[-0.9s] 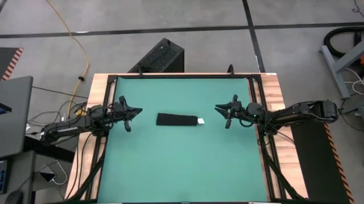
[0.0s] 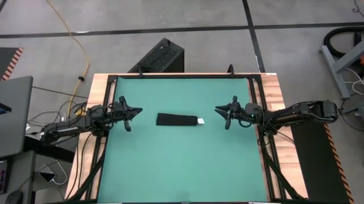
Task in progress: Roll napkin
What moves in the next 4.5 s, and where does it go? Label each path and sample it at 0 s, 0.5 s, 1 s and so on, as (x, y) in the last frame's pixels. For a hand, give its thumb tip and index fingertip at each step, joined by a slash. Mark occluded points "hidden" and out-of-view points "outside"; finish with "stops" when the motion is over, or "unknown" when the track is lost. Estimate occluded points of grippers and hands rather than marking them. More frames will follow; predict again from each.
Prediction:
human hand: outside outside outside outside outside (3, 201)/(13, 196) (7, 198)/(21, 192) stops

